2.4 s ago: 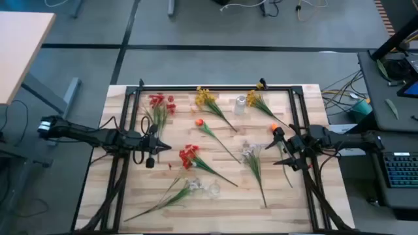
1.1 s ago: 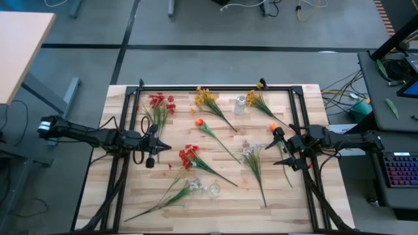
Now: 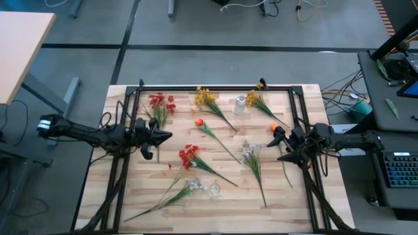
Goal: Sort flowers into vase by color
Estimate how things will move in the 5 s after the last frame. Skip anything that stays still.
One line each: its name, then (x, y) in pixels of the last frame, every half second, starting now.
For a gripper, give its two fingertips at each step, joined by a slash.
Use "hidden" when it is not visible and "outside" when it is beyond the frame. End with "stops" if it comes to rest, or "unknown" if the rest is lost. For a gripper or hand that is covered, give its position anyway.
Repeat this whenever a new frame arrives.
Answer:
robot's left gripper: (174, 135)/(174, 135) (180, 141)/(180, 141) (185, 142)/(185, 142) (186, 140)/(186, 140) (186, 139)/(186, 139) (184, 138)/(184, 138) (179, 136)/(179, 136) (170, 133)/(170, 133) stops
robot's right gripper: (275, 159)/(266, 148) (274, 154)/(266, 143) (263, 125)/(264, 118) (264, 113)/(275, 110) (264, 113)/(277, 109) (266, 111)/(277, 105) (264, 109)/(273, 102) (262, 110)/(270, 103) (261, 110)/(269, 104) (262, 112)/(270, 106) (263, 112)/(269, 108)

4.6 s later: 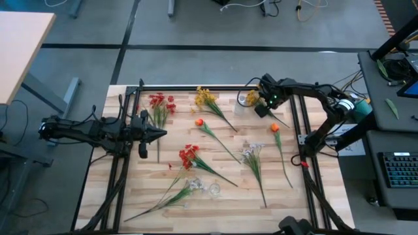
yellow flower bunch: (261, 104) (261, 104) (260, 101) (259, 78) (259, 55) (256, 61) (252, 67) (250, 69) (246, 80) stops
robot's right gripper: (262, 113)/(270, 107) (264, 112)/(269, 108) (264, 107)/(266, 106) (263, 88)/(264, 87) (253, 69)/(253, 69) (248, 71)/(248, 70) (245, 75)/(246, 74) (243, 77)/(243, 76) (240, 82)/(243, 78) (243, 92)/(248, 86) (251, 105)/(257, 100)

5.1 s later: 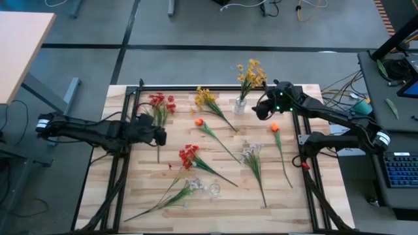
red flower bunch: (161, 115) (161, 115) (161, 115) (163, 114) (168, 113) (175, 109) (190, 95) (209, 114) (231, 126) (236, 128) (239, 130)
robot's left gripper: (160, 127)/(163, 129) (151, 129)/(161, 131) (152, 132)/(161, 135) (156, 135)/(161, 136) (159, 133)/(159, 133) (164, 127)/(164, 127) (180, 124)/(180, 124) (200, 140)/(200, 140) (218, 148)/(218, 148) (222, 149)/(222, 149) (220, 149)/(221, 154)
robot's right gripper: (253, 108)/(259, 104) (253, 119)/(259, 115) (252, 123)/(257, 118) (252, 123)/(257, 119) (251, 125)/(257, 120) (244, 133)/(247, 127) (236, 138)/(235, 128) (231, 143)/(229, 132) (224, 148)/(221, 135) (219, 152)/(216, 142) (217, 149)/(217, 149)

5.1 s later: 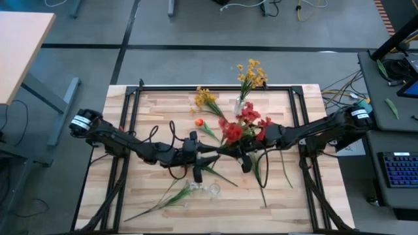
red flower bunch: (239, 130) (234, 141) (229, 152) (225, 162) (222, 172) (219, 181) (217, 189) (215, 197) stops
white flower bunch: (174, 196) (174, 196) (174, 196) (174, 196) (174, 196) (174, 196) (174, 196) (174, 196) (174, 196) (175, 196) (176, 179)
robot's left gripper: (219, 149)/(220, 156) (198, 151)/(200, 160) (188, 157)/(190, 166) (184, 168)/(185, 178) (176, 180)/(178, 192) (169, 188)/(173, 202) (161, 195)/(165, 210) (155, 196)/(158, 211) (155, 195)/(159, 209) (156, 202)/(157, 206) (151, 200)/(151, 200)
robot's right gripper: (217, 151)/(217, 150) (219, 164)/(219, 163) (213, 170)/(213, 170) (213, 174)/(213, 171) (216, 180)/(215, 170) (220, 188)/(219, 175) (228, 198)/(227, 185) (231, 205)/(230, 192) (232, 206)/(231, 194) (233, 206)/(232, 193) (236, 205)/(235, 192)

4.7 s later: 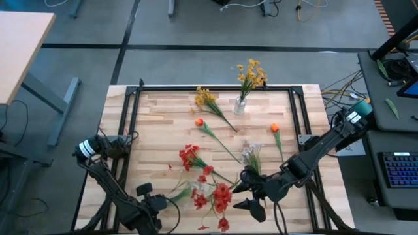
white flower bunch: (175, 195) (177, 169) (179, 142) (186, 115) (216, 92) (227, 97) (225, 102) (222, 101) (218, 98) (220, 93) (240, 77)
robot's left gripper: (156, 203)/(156, 204) (151, 194)/(151, 194) (152, 170)/(152, 170) (165, 135)/(165, 135) (192, 111)/(192, 111) (208, 120)/(208, 120) (210, 126)/(210, 126) (215, 123)/(215, 123) (217, 124)/(217, 124) (214, 122)/(215, 125) (197, 115)/(199, 124)
robot's right gripper: (234, 206)/(233, 193) (237, 205)/(235, 191) (238, 204)/(234, 188) (241, 191)/(236, 173) (232, 136)/(232, 120) (233, 139)/(233, 124) (224, 140)/(225, 122) (215, 127)/(217, 111) (213, 122)/(214, 114) (214, 115)/(214, 115) (236, 94)/(236, 94)

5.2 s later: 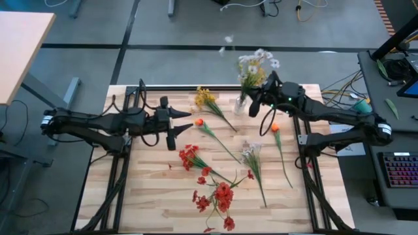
robot's left gripper: (191, 115)/(193, 123) (190, 116)/(191, 125) (197, 124)/(197, 133) (205, 122)/(205, 130) (211, 117)/(212, 124) (212, 117)/(213, 124) (212, 109)/(213, 119) (225, 108)/(227, 119) (233, 107)/(235, 117) (237, 102)/(240, 113) (239, 101)/(243, 112)

